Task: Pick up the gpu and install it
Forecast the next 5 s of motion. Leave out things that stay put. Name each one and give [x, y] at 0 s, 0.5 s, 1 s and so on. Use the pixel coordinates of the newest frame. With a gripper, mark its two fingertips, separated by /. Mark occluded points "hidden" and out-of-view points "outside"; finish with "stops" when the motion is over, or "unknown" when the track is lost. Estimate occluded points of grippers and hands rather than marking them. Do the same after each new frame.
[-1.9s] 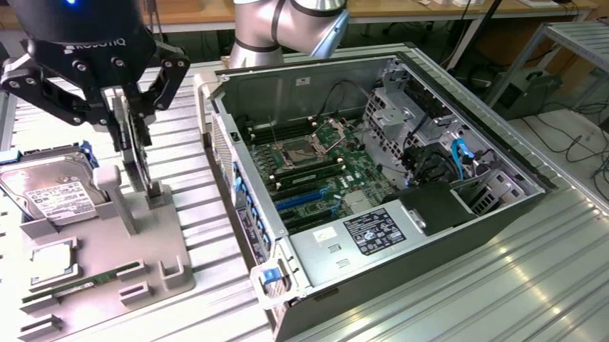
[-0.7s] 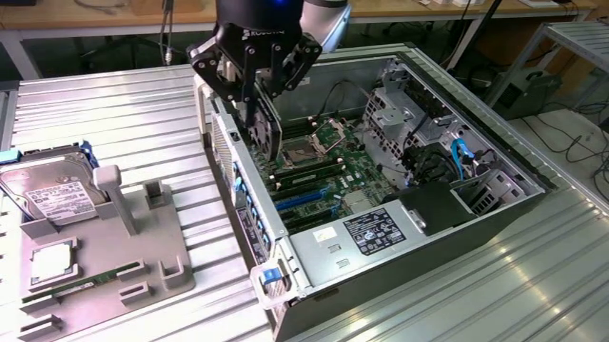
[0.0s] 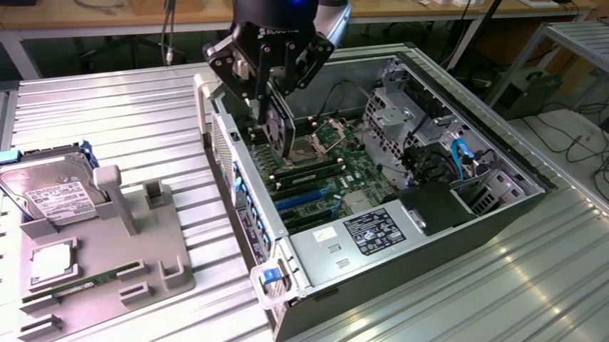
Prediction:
graphics card with fan: [270, 113] [280, 111] [290, 109] [300, 106] [311, 105] [320, 103] [330, 100] [339, 98] [347, 96] [357, 94] [363, 92]
gripper: [275, 117]/[261, 120] [284, 115]/[270, 118] [294, 113]/[280, 116] [302, 111]/[289, 114] [312, 109]/[300, 112] [321, 108]/[308, 110] [329, 106]/[317, 109] [340, 103]/[328, 106] [347, 102]/[336, 104] [358, 100]/[347, 102] [366, 98]/[355, 101]

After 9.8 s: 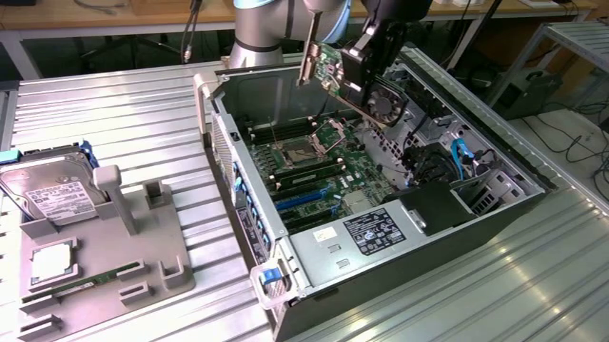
graphics card with fan: [358, 87] [356, 87] [355, 86] [354, 85] [352, 85] [351, 85] [349, 85] [348, 85] stops

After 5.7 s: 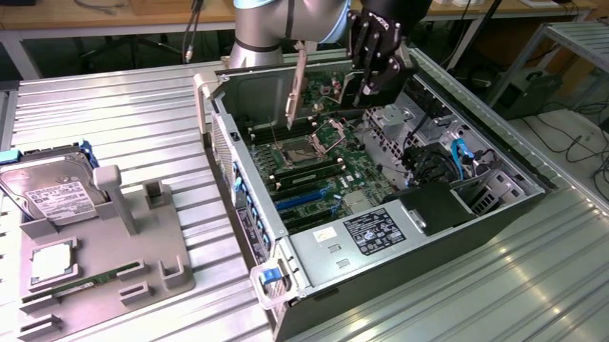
graphics card with fan: [343, 88] [342, 88] [342, 88] [342, 88] [342, 88] [342, 88] [342, 88] [342, 88] [341, 90] [339, 94] [335, 101]
gripper: [354, 95]/[360, 104] [353, 95]/[359, 103] [353, 93]/[359, 102] [354, 93]/[360, 102] [353, 94]/[359, 102] [353, 94]/[359, 102] [353, 94]/[359, 102] [353, 94]/[359, 102] [353, 94]/[359, 103] [351, 99]/[357, 108] [346, 105]/[352, 114]

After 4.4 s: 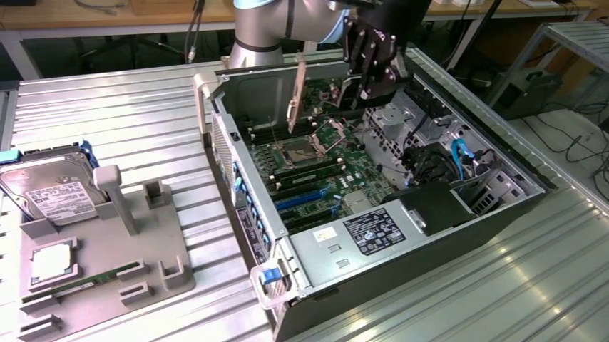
graphics card with fan: [340, 92] [336, 99] [332, 105] [330, 111] [328, 116] [325, 120] [323, 125] [321, 131] [318, 136] [317, 139] [315, 143]
gripper: [352, 98]/[358, 106] [347, 104]/[353, 113] [344, 109]/[349, 118] [341, 114]/[347, 123] [339, 119]/[344, 128] [334, 123]/[340, 132] [334, 127]/[339, 136] [330, 131]/[336, 140] [329, 136]/[334, 145] [326, 140]/[331, 148] [326, 143]/[331, 151]

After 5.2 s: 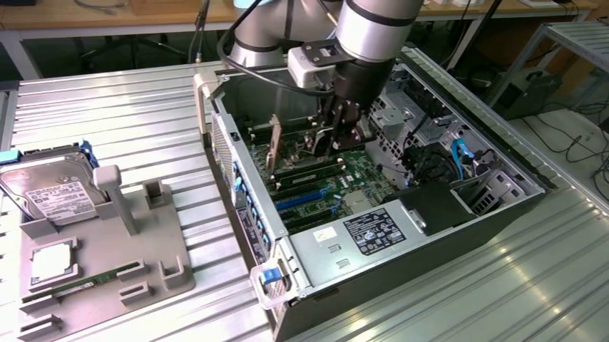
graphics card with fan: [315, 144] [312, 149] [310, 153] [309, 157] [309, 163] [307, 165] [306, 167] [305, 169] [304, 171] stops
gripper: [326, 144]/[331, 153] [322, 150]/[327, 159] [321, 154]/[325, 162] [319, 158]/[324, 166] [320, 163]/[325, 172] [319, 166]/[324, 175] [318, 168]/[322, 176] [318, 171]/[322, 180] [317, 172]/[322, 181] stops

